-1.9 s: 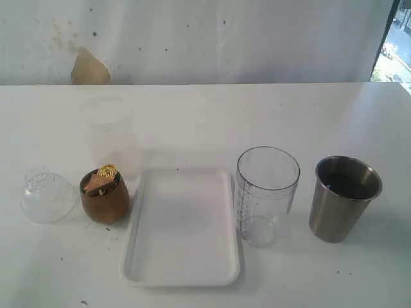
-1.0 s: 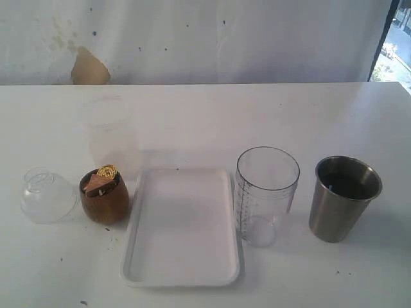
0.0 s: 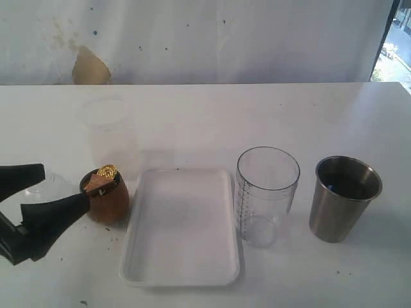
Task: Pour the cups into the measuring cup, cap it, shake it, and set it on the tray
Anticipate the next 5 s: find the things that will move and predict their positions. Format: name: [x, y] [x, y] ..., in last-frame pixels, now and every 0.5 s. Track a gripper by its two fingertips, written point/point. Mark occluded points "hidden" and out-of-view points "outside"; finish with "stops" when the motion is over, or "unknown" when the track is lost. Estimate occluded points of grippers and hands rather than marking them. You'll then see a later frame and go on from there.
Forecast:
brown wooden cup: [105, 197] [105, 197] [105, 197] [105, 197] [105, 197] [105, 197] [105, 192] [102, 176] [86, 137] [113, 87] [179, 78]
clear domed shaker lid: [50, 196] [51, 195] [51, 195] [51, 195] hidden hidden hidden [45, 188] stops
gold coin: [107, 173] [107, 173] [107, 173] [107, 173] [107, 173] [108, 174] [108, 169] [103, 151] [84, 108] [113, 54] [183, 49]
brown chocolate-like pieces: [98, 184] [98, 184] [98, 184] [98, 184] [98, 184] [99, 185] [98, 180] [92, 162] [70, 122] [101, 70] [174, 60]
robot's left gripper: [27, 193]/[74, 212] [49, 225]/[90, 248] [59, 221]/[97, 248] [75, 217]/[109, 242] [90, 213]/[120, 238] [98, 206]/[125, 232] [103, 212]/[123, 233] [99, 186]/[120, 203] [84, 142]/[109, 160] [101, 104]/[130, 123] [177, 93]/[206, 115]

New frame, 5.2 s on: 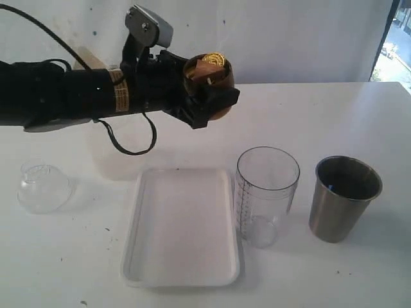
brown wooden cup: [209, 87] [238, 91] [257, 97] [259, 107] [262, 117] [262, 119] [263, 121] [264, 121] [264, 120] [264, 119] [268, 116]
gold coin: [213, 61] [245, 71] [267, 83] [276, 101] [285, 118] [284, 124] [283, 130] [282, 143] [273, 194] [256, 236] [256, 236]
brown chocolate-like pieces: [205, 71] [237, 81] [258, 94] [263, 108] [267, 123] [267, 128] [266, 133] [264, 139] [262, 172] [263, 225] [263, 225]
robot's left gripper: [189, 97]/[217, 117] [220, 96]/[246, 124] [237, 102]/[257, 140] [241, 100]/[254, 142] [247, 107]/[251, 153] [249, 108]/[249, 155] [253, 110]/[246, 156] [255, 110]/[244, 156] [256, 108]/[244, 153] [255, 108]/[241, 152] [258, 109]/[239, 149]

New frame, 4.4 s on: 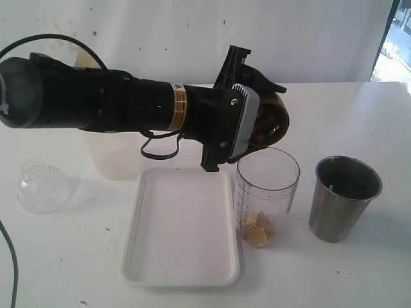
brown wooden cup: [263, 119] [267, 116] [271, 113] [272, 111] [270, 112] [268, 117] [273, 120] [278, 123] [277, 123] [279, 123] [271, 91]
gold coin: [256, 236] [256, 236] [256, 236] [256, 236] [256, 236] [256, 236] [256, 236] [256, 236] [252, 230] [253, 230] [253, 225]
robot's left gripper: [255, 107]/[242, 152] [258, 109]/[238, 150] [267, 102]/[251, 147] [270, 104]/[250, 145] [270, 105]/[247, 144] [268, 116]/[241, 149] [272, 123]/[242, 152] [278, 132]/[243, 155] [277, 133]/[241, 154] [279, 139]/[242, 155] [282, 130]/[246, 153]

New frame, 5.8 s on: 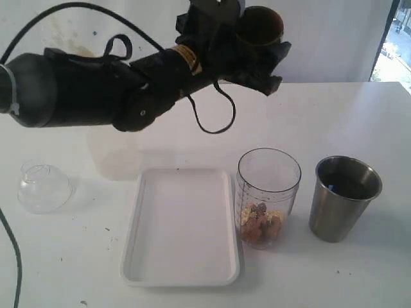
brown wooden cup: [258, 40] [217, 55] [212, 73] [204, 88] [198, 105] [195, 123] [196, 132] [203, 135] [207, 138] [205, 141] [204, 142]
robot's left gripper: [233, 74]/[269, 97] [190, 92]/[225, 102] [191, 106]/[225, 118] [187, 121]/[220, 133] [175, 139]/[207, 151] [177, 159]/[208, 171] [174, 160]/[204, 172] [184, 152]/[213, 163] [187, 159]/[216, 171] [185, 162]/[213, 174] [182, 158]/[219, 175]

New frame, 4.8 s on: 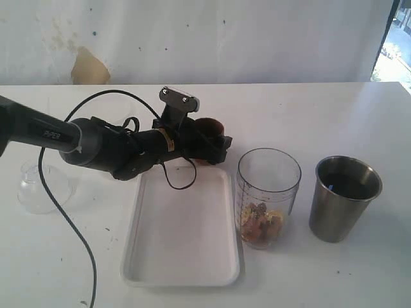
clear domed shaker lid: [45, 188] [45, 188] [45, 188] [45, 188] [45, 188] [45, 188] [45, 188] [45, 188] [46, 183] [68, 170] [171, 189]
robot's left gripper: [185, 160]/[216, 174] [182, 158]/[219, 175] [183, 138]/[222, 154] [174, 87]/[217, 107] [106, 61]/[132, 76] [6, 134]/[13, 137] outside/[43, 213] [13, 211]/[52, 216] [8, 216]/[37, 220] [30, 194]/[57, 196] [141, 226]/[164, 234]

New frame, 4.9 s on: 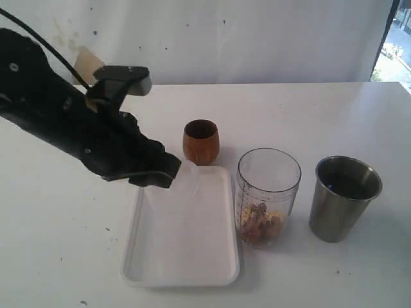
clear domed shaker lid: [171, 183] [174, 215] [175, 219] stops
robot's left gripper: [136, 216]/[160, 224] [142, 238]/[166, 248] [134, 218]/[170, 234] [96, 170]/[96, 171] outside outside outside outside outside stops

